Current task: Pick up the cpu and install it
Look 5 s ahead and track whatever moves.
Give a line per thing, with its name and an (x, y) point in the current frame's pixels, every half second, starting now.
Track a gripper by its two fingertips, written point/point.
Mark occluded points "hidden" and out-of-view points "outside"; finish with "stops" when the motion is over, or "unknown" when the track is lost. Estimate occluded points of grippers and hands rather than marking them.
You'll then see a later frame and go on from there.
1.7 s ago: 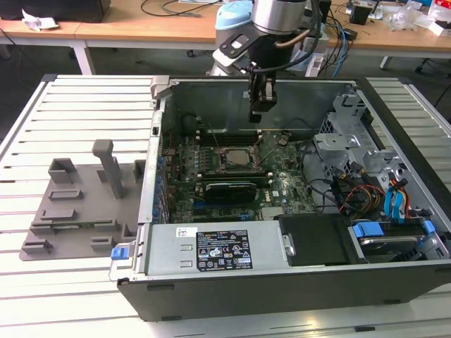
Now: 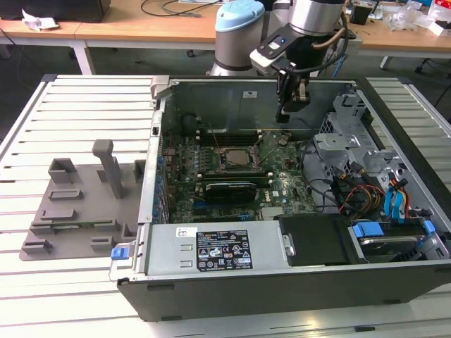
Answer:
gripper: (280, 123)/(280, 123) (286, 123)/(286, 123) (292, 124)/(292, 124) (291, 128)/(291, 128) (290, 129)/(290, 128) (290, 130)/(290, 130) (289, 132)/(289, 132) (289, 133)/(289, 133) (289, 135)/(289, 135) (288, 137)/(288, 137) (282, 139)/(281, 138)

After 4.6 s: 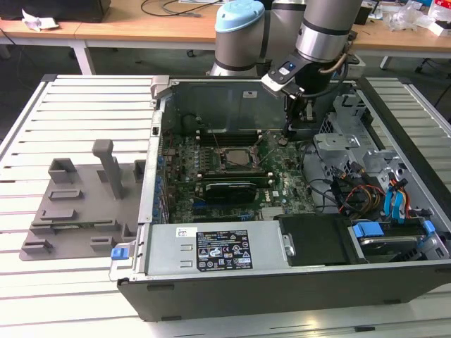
metal CPU socket locking lever: (266, 156) (265, 156) (264, 155) (264, 155) (263, 154) (261, 154) (259, 154) (257, 154) (255, 154) (253, 154) (251, 155)
gripper: (287, 137)/(287, 137) (281, 139)/(281, 139) (275, 140)/(275, 140) (272, 141)/(272, 140) (269, 141)/(269, 141) (266, 142)/(266, 141) (263, 142)/(263, 142) (260, 143)/(260, 143) (255, 146)/(255, 146) (253, 148)/(253, 147) (251, 149)/(251, 149)

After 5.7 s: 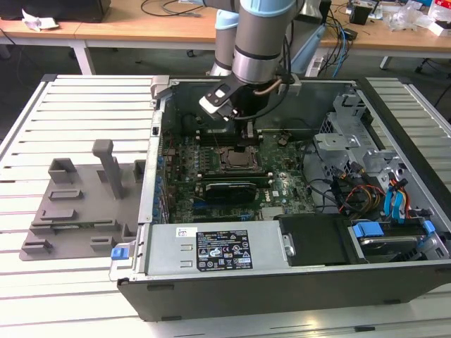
metal CPU socket locking lever: (245, 158) (243, 161) (242, 164) stops
gripper: (239, 152)/(239, 152) (232, 156)/(232, 156) (230, 159)/(230, 158) (230, 159)/(230, 159) (238, 158)/(238, 158) (240, 156)/(240, 156) (241, 153)/(241, 153) (241, 150)/(241, 150) (241, 148)/(241, 148) (242, 146)/(242, 146) (242, 144)/(242, 144)

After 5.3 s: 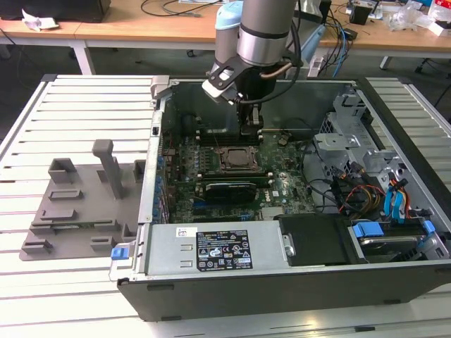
gripper: (242, 142)/(242, 142) (243, 136)/(243, 136) (243, 134)/(243, 134) (243, 134)/(243, 134) (244, 135)/(244, 134) (245, 135)/(244, 135) (246, 135)/(245, 135) stops

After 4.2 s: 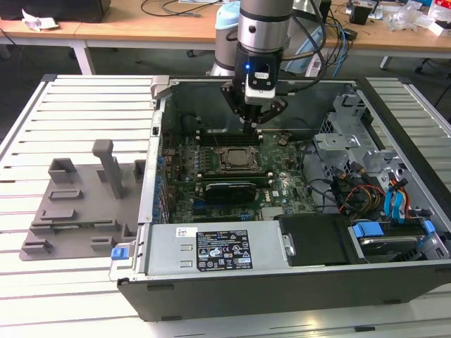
gripper: (248, 136)/(248, 135) (248, 136)/(248, 135) (249, 135)/(249, 135) (250, 135)/(250, 135) (250, 135)/(250, 135) (251, 135)/(250, 135) (251, 135)/(251, 135) (247, 135)/(247, 135) (245, 135)/(245, 135) (241, 135)/(240, 135) (237, 135)/(237, 135)

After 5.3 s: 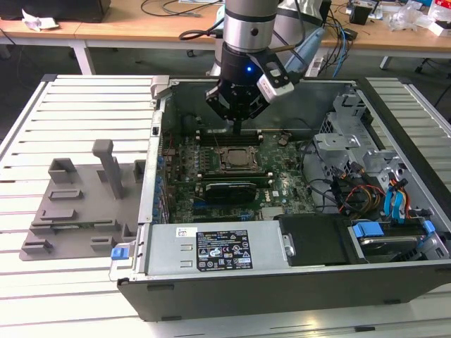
gripper: (236, 135)/(235, 135) (231, 135)/(231, 135) (228, 134)/(228, 134) (227, 134)/(226, 134) (224, 132)/(224, 132) (216, 131)/(216, 131) (205, 132)/(205, 132) (204, 128)/(203, 128) (207, 127)/(207, 127) (211, 127)/(211, 127) (215, 127)/(215, 127)

